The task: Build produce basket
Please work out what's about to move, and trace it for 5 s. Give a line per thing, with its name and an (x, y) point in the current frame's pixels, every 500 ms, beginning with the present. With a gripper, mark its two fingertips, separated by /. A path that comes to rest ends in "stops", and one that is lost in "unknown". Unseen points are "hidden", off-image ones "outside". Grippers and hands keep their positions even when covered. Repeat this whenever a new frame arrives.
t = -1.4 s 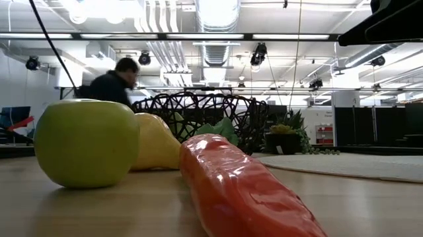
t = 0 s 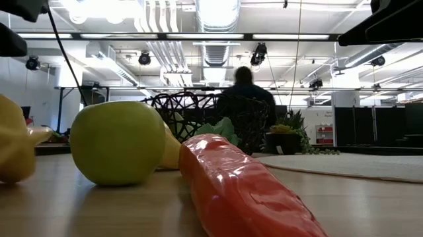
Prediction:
yellow bell pepper: (3, 138) (2, 140) (0, 143) (19, 108) (105, 58) (186, 60) (197, 86) (196, 102) (210, 100) (218, 115) (223, 120)
robot's left gripper: outside (8, 60)/outside (30, 138)/outside (20, 161)/outside (160, 52)/(151, 50) (215, 60)/(226, 61) (199, 84)/(211, 86) (201, 100)/(213, 100) (216, 95)/(227, 90) (218, 96)/(232, 88) (219, 67)/(233, 56)

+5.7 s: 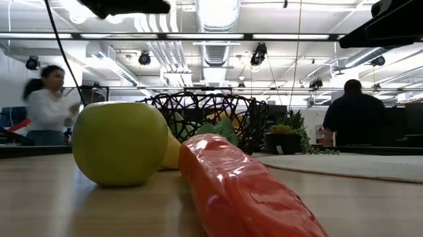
yellow lemon: hidden hidden hidden hidden hidden hidden (314, 30) (214, 90) (214, 117) hidden hidden
robot's left gripper: (168, 11)/outside (168, 45)/(176, 30) (168, 44)/(176, 32) (168, 44)/(177, 29) (169, 43)/(178, 26) (169, 43)/(178, 26) (169, 42)/(179, 25) (165, 22)/outside (164, 23)/outside (163, 25)/outside outside
robot's right gripper: (367, 30)/(345, 39) (394, 24)/(360, 47) outside outside outside outside (271, 52)/(269, 46) (215, 89)/(220, 90) (208, 107)/(215, 107) (220, 86)/(227, 85) (261, 56)/(261, 59)

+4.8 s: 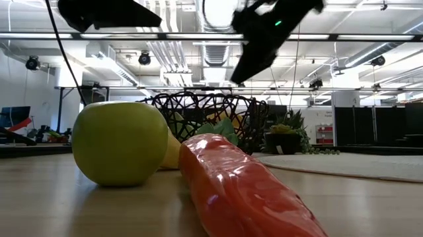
pinkish red peach: hidden hidden hidden hidden hidden hidden hidden hidden (163, 31) (174, 69) (177, 106)
robot's left gripper: (158, 20)/outside outside (86, 111)/(105, 98) (92, 127)/(113, 119) (103, 135)/(124, 130) (107, 143)/(129, 141) (107, 154)/(116, 153) (94, 140)/(101, 139) (126, 51)/(129, 41) (155, 76)/(160, 77) (155, 104)/(151, 111)
robot's right gripper: (234, 68)/(238, 70) (322, 55)/(312, 63) (358, 77)/(341, 84) (349, 80)/(334, 84) (347, 81)/(333, 83) (347, 81)/(333, 84) (347, 81)/(333, 84) (347, 80)/(334, 85) (347, 80)/(334, 85) (347, 81)/(334, 85) (349, 85)/(335, 88)

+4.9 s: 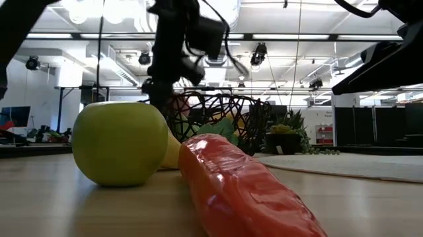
yellow bell pepper: (227, 122) (219, 120) (219, 120) (219, 120) (219, 120) (219, 120) (220, 121) (228, 122) (245, 118) (316, 84) (307, 41)
pinkish red peach: (177, 106) hidden hidden hidden hidden hidden hidden hidden hidden hidden (229, 58)
black wire basket: (203, 125) (202, 124) (202, 124) (202, 124) (202, 124) (202, 124) (204, 124) (214, 123) (234, 118) (303, 82) (289, 40)
round white placemat: (370, 166) (370, 166) (370, 166) (370, 166) (370, 166) (370, 166) (370, 166) (370, 165) (372, 162) (395, 144) (392, 157)
green mango: (186, 131) (178, 130) (178, 130) (178, 130) (178, 130) (178, 130) (179, 130) (187, 129) (204, 124) (258, 101) (250, 47)
robot's left gripper: (158, 101)/(155, 108) (154, 108)/(149, 115) (164, 92)/(158, 104) (159, 44)/(165, 51) (129, 15)/(135, 3) (96, 93)/(108, 95) (111, 96)/(126, 92) (106, 113)/(121, 111) (103, 113)/(117, 111) stops
robot's right gripper: (348, 83)/(335, 86) (349, 86)/(335, 89) (349, 87)/(335, 89) (350, 91)/(337, 94) (350, 92)/(337, 95) (335, 109)/(324, 109) (256, 63)/(250, 55) (224, 94)/(221, 89) (233, 98)/(233, 98) (322, 54)/(321, 54) (303, 1)/(303, 1)

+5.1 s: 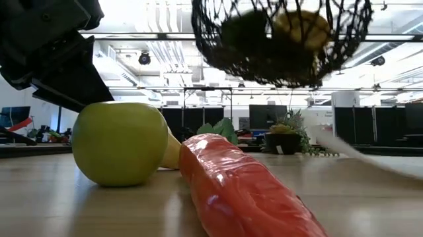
green apple: (120, 144) (120, 144) (120, 144) (120, 144) (120, 144) (120, 144) (120, 144) (120, 144) (121, 143) (131, 142) (140, 141)
yellow bell pepper: (301, 32) (381, 41) (420, 109) (422, 100) hidden hidden hidden hidden hidden hidden hidden
pinkish red peach: (229, 58) (293, 78) (317, 135) (313, 131) (315, 139) stops
black wire basket: (282, 32) (342, 47) (370, 105) (370, 102) (371, 113) stops
red-orange carrot with green leaves: (241, 184) (241, 184) (241, 184) (241, 184) (241, 184) (241, 184) (241, 184) (241, 184) (242, 184) (247, 185) (252, 186)
round white placemat: (390, 161) (374, 169) stops
green mango: (245, 34) (316, 56) (344, 126) (343, 124) (345, 130) stops
robot's left gripper: (103, 115)/(116, 113) (104, 116)/(118, 112) (105, 115)/(118, 113) (105, 115)/(119, 111) (105, 115)/(119, 112) (112, 95)/(125, 89) (161, 76)/(150, 61) (186, 54)/(177, 27) (162, 81)/(129, 55) (143, 123)/(109, 131) (159, 128)/(134, 132)

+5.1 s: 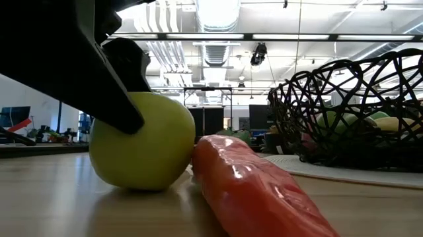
green apple: (142, 141) (223, 102) (304, 63) (319, 80) (319, 111) (319, 130) stops
red-orange carrot with green leaves: (253, 186) (252, 185) (250, 185) (250, 185) (250, 185) (250, 185) (250, 185) (250, 185) (237, 184) (205, 181) (212, 182)
green mango: (345, 130) (345, 130) (345, 130) (357, 126) (372, 121) (381, 118) stops
robot's left gripper: (159, 127)/(134, 130) outside (303, 35)/(329, 15) (289, 88)/(315, 75) (288, 97)/(314, 79) (282, 31)/(309, 8) outside outside (129, 17)/outside (131, 23)/outside (122, 37)/outside
robot's right gripper: outside outside outside outside outside outside outside outside (225, 125)/(202, 112) (212, 169)/(200, 160) (213, 104)/(192, 97)

